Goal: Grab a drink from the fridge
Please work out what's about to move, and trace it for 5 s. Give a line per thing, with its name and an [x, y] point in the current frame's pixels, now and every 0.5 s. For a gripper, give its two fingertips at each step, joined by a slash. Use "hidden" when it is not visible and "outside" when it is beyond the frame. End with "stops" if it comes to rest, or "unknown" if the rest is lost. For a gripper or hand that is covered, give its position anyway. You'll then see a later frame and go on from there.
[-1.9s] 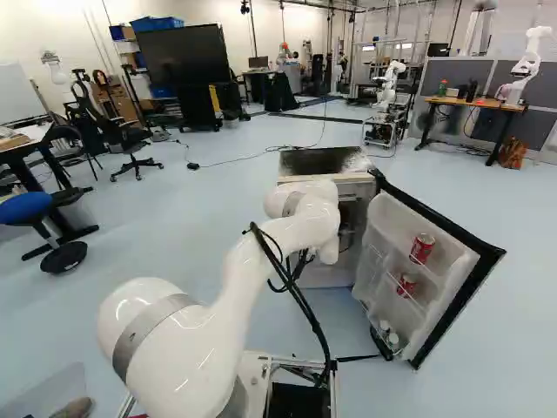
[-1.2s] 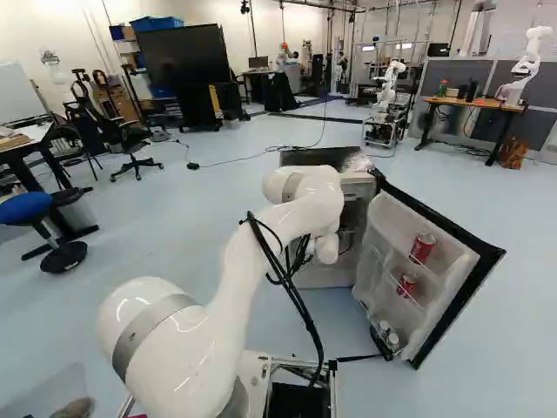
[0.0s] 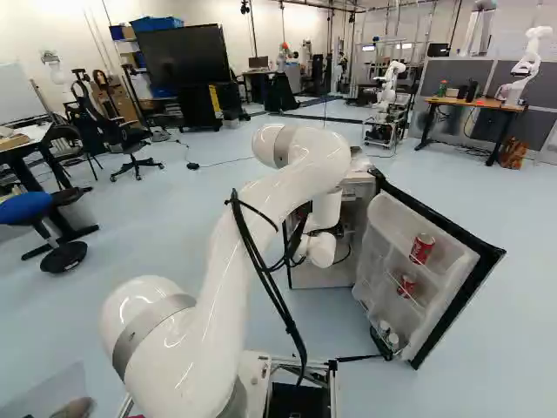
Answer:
red soda can: hidden hidden [324, 224] [321, 224] [318, 223] [316, 219] [316, 208] [317, 197] [317, 186] [319, 173] [323, 165]
robot's right gripper: [328, 219]/[338, 221] [325, 220]/[336, 222] [321, 220]/[332, 222] [316, 221]/[328, 223] [311, 221]/[324, 223] [310, 214]/[323, 216] [310, 205]/[323, 207] [310, 193]/[324, 195] [311, 181]/[324, 182] [312, 168]/[325, 168] [318, 157]/[332, 157]

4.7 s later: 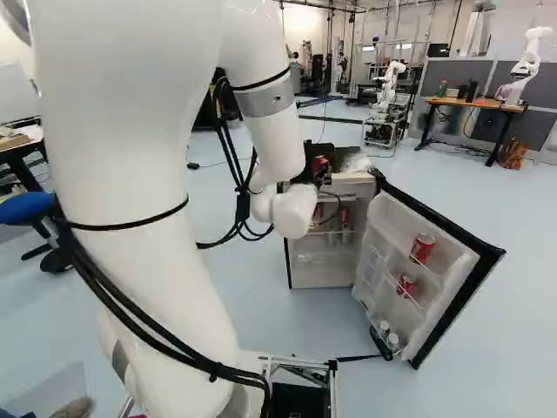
red soda can: [320, 167] [325, 164] [330, 161] [335, 158] [335, 159] [335, 159] [335, 159] hidden hidden hidden hidden
robot's right gripper: [314, 162]/[328, 162] [321, 155]/[334, 155] [326, 151]/[338, 150] [329, 152]/[341, 151] [332, 153]/[343, 152] [328, 155]/[348, 153] [323, 155]/[354, 153] [324, 151]/[358, 149] [335, 145]/[371, 143] [352, 139]/[391, 137] [373, 134]/[416, 134]

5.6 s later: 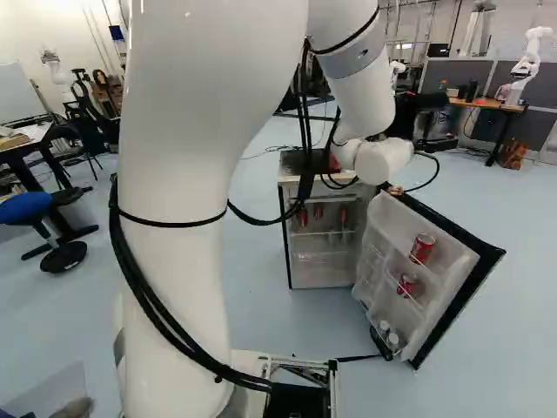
black mini fridge door: [421, 271] [421, 271] [421, 271] [421, 271] [421, 271] [421, 271] [421, 271] [421, 271] [389, 275] [348, 265] [333, 246]
robot's right gripper: [403, 134]/[450, 137] [424, 141]/[473, 149] [436, 153]/[485, 164] [442, 163]/[491, 176] [445, 175]/[492, 189] [440, 198]/[485, 215] [436, 212]/[478, 231] [431, 219]/[473, 238] [417, 232]/[459, 254] [404, 240]/[446, 264] [394, 246]/[436, 271]

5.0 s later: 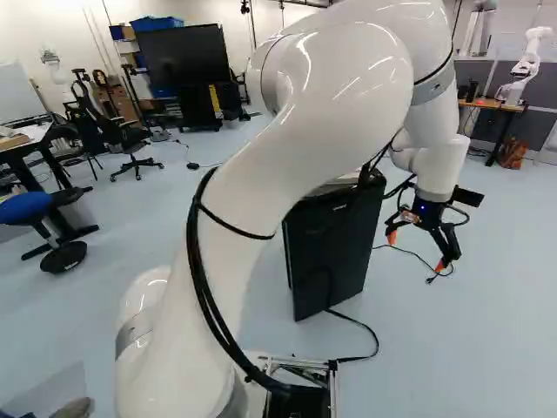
robot's right gripper: [394, 246]/[436, 271] [389, 249]/[433, 272] [386, 246]/[430, 266] [380, 241]/[426, 257] [372, 233]/[417, 244] [360, 226]/[403, 235] [346, 224]/[389, 231] [331, 228]/[372, 234] [317, 225]/[355, 229] [304, 220]/[341, 221] [293, 215]/[328, 214]

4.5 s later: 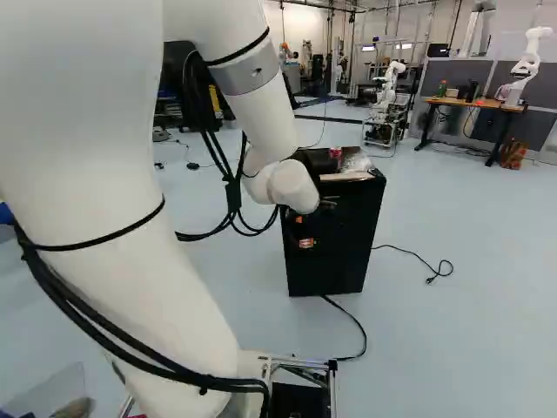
robot's right gripper: [304, 220]/[341, 221] [293, 215]/[328, 214] [291, 210]/[325, 208] [291, 205]/[324, 202] [292, 203]/[324, 199] [292, 201]/[324, 198] [292, 200]/[324, 197] [292, 198]/[324, 195] stops

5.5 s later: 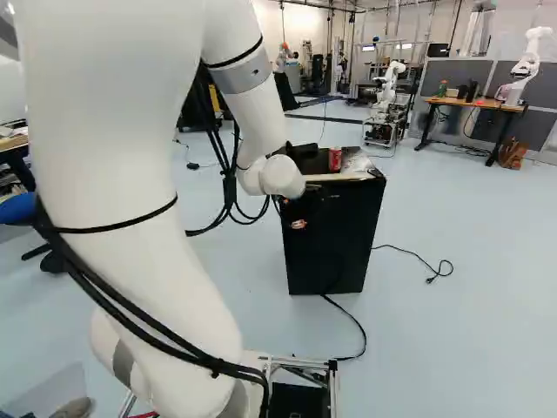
robot's right gripper: [290, 200]/[324, 197] [294, 196]/[328, 194] [295, 184]/[329, 182] [297, 173]/[331, 171] [304, 164]/[337, 163] [313, 156]/[346, 158] [319, 156]/[349, 160] [322, 156]/[351, 159] [326, 155]/[348, 158] [332, 155]/[343, 156] [332, 147]/[344, 149]

